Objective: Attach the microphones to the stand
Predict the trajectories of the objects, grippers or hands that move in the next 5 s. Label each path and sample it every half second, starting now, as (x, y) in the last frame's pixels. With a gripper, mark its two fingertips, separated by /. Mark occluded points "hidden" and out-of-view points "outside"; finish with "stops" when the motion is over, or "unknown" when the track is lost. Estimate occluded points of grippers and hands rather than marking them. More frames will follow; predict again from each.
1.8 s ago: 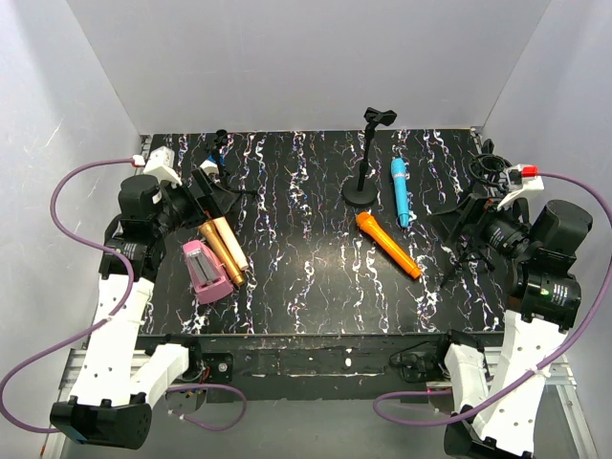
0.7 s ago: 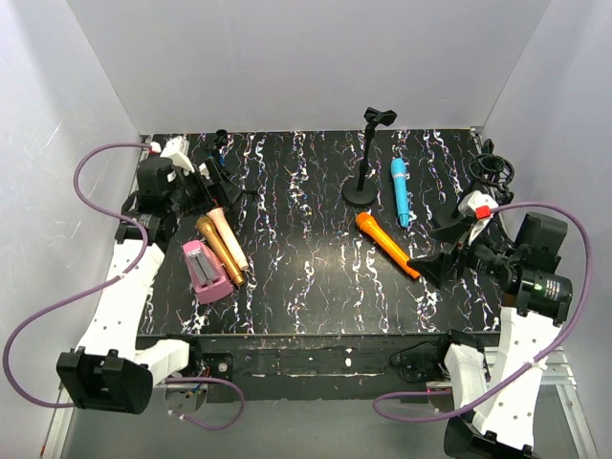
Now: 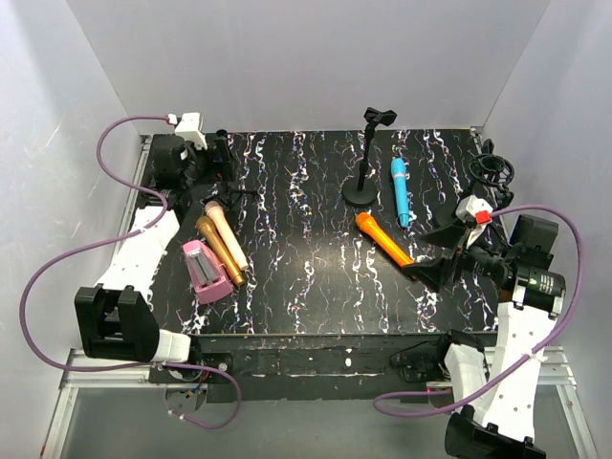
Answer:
black tripod stand with clip: (228, 176) (228, 176) (251, 183) (280, 193) (320, 233) (325, 248) (323, 252) stops
robot's left gripper: (209, 162)/(238, 162) (214, 161)/(234, 164) (225, 163)/(225, 163) (262, 167)/(263, 168) (330, 215)/(330, 216) (328, 231)/(329, 234) (301, 216)/(318, 239) (268, 229)/(293, 249) (265, 245)/(292, 256) (258, 246)/(286, 255) (253, 245)/(282, 253)
robot's right gripper: (403, 265)/(419, 237) (403, 263)/(418, 234) (403, 263)/(418, 235) (402, 268)/(418, 240) (400, 272)/(416, 246) (400, 276)/(416, 250) (400, 281)/(415, 255) (391, 287)/(403, 262) (385, 259)/(405, 243) (387, 208)/(415, 205) (393, 194)/(413, 195)

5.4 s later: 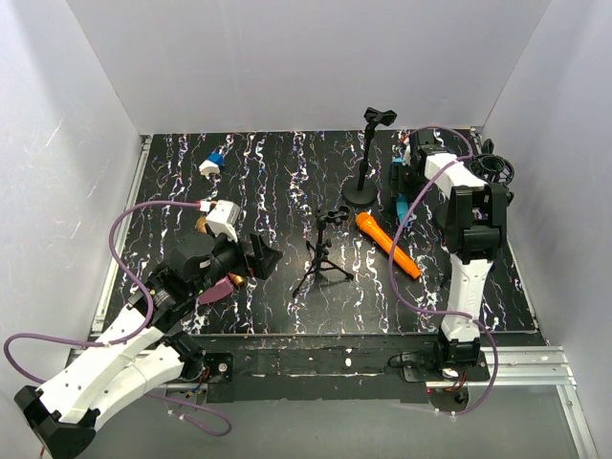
blue microphone: (400, 191) (400, 199) (398, 197) (396, 195) (388, 210) (383, 196) (382, 199) (381, 203) (371, 183) (364, 165) (378, 177)
robot's left gripper: (254, 245)/(282, 253) (254, 240)/(282, 246) (263, 222)/(285, 224) (276, 226)/(294, 227) (314, 203)/(331, 201) (369, 212)/(387, 218) (382, 198)/(399, 206) (390, 195)/(398, 198) (385, 193)/(393, 198) (371, 160)/(380, 170) (379, 173)/(387, 183)
robot's right gripper: (391, 201)/(407, 203) (395, 209)/(404, 210) (396, 201)/(405, 202) (394, 213)/(403, 212) (391, 236)/(396, 230) (387, 225)/(387, 218) (386, 230)/(386, 223) (385, 233)/(385, 225) (383, 241)/(385, 222) (382, 258)/(387, 236) (379, 288)/(385, 263)

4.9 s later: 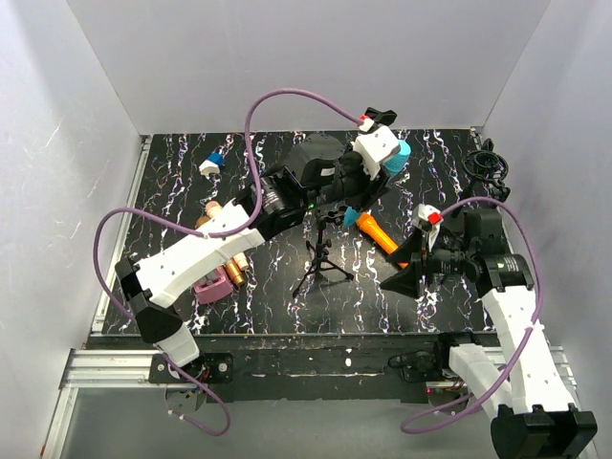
blue microphone: (380, 181) (372, 161) (365, 159) (361, 162) (358, 165) (357, 171) stops
robot's left gripper: (380, 176)/(388, 186) (374, 157)/(382, 166) (364, 147)/(372, 155) (366, 159)/(373, 166) (363, 166)/(369, 175) (362, 173)/(368, 182) (359, 176)/(365, 185) (360, 178)/(366, 187) (361, 178)/(366, 187) (357, 174)/(365, 184) (343, 184)/(366, 209)

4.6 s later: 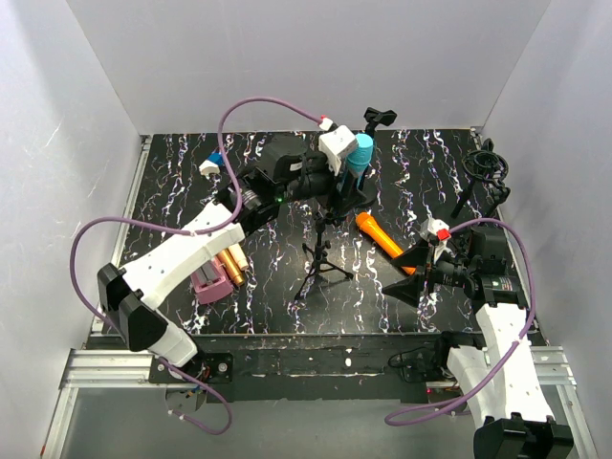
black tripod stand with clip: (321, 254) (321, 254) (321, 254) (321, 254) (321, 254) (321, 254) (321, 254) (312, 234) (283, 180) (257, 156) (246, 152)
blue microphone: (354, 173) (353, 173) (353, 173) (353, 173) (353, 173) (353, 173) (353, 173) (341, 150) (298, 96) (263, 71) (247, 65)
robot's left gripper: (351, 180)/(365, 198) (340, 182)/(363, 208) (312, 188)/(338, 214) (291, 227)/(313, 254) (306, 227)/(326, 256) (316, 223)/(334, 248) (321, 227)/(330, 239) (321, 221)/(322, 222) (282, 154)/(282, 154) (253, 135)/(254, 136) (244, 134)/(246, 135)

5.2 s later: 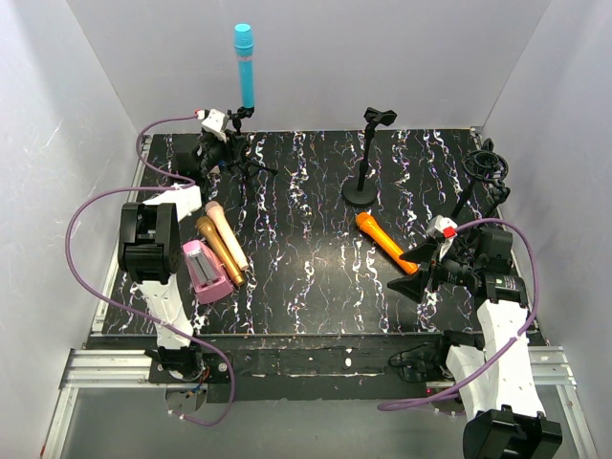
robot's left gripper: (240, 134)/(245, 136) (230, 137)/(251, 146) (208, 126)/(238, 132) (220, 167)/(244, 168) (260, 202)/(278, 206) (258, 205)/(276, 211) (263, 217)/(279, 223) (274, 224)/(289, 232) (271, 226)/(287, 234) (268, 228)/(283, 236) (266, 234)/(282, 239)
robot's right gripper: (387, 283)/(399, 257) (388, 282)/(399, 257) (388, 283)/(399, 257) (402, 268)/(416, 238) (435, 218)/(468, 204) (480, 191)/(523, 194) (481, 187)/(522, 187) (479, 191)/(519, 189) (469, 219)/(506, 218) (472, 209)/(507, 206) (479, 196)/(496, 192)

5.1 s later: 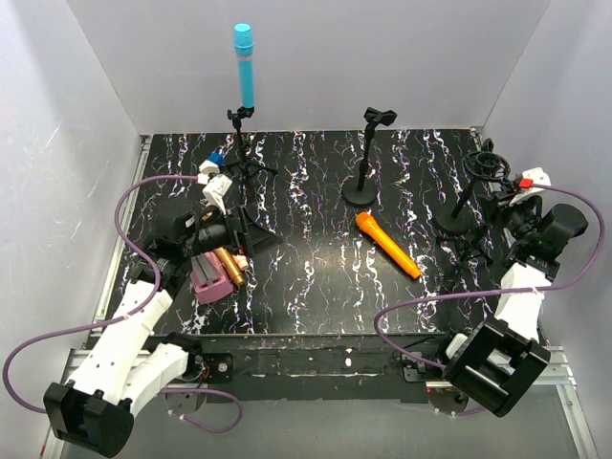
black tripod stand with ring shock mount: (476, 216) (471, 213) (446, 209) (379, 242) (354, 239) (340, 232) (326, 226) (318, 223) stops
robot's left gripper: (266, 234)/(282, 239) (262, 236)/(279, 241) (259, 234)/(277, 239) (253, 224)/(274, 227) (246, 225)/(268, 227) (241, 229)/(263, 234) (240, 233)/(263, 239) (238, 235)/(261, 241) (235, 233)/(260, 232) (230, 216)/(258, 207) (227, 216)/(257, 205)
robot's right gripper: (480, 195)/(492, 192) (478, 190)/(489, 186) (431, 183)/(440, 175) (362, 219)/(366, 209) (331, 220)/(334, 210) (307, 202)/(310, 191) (305, 205)/(307, 194) (314, 221)/(321, 191) (338, 251)/(343, 218) (362, 276)/(370, 243) (383, 276)/(397, 256)

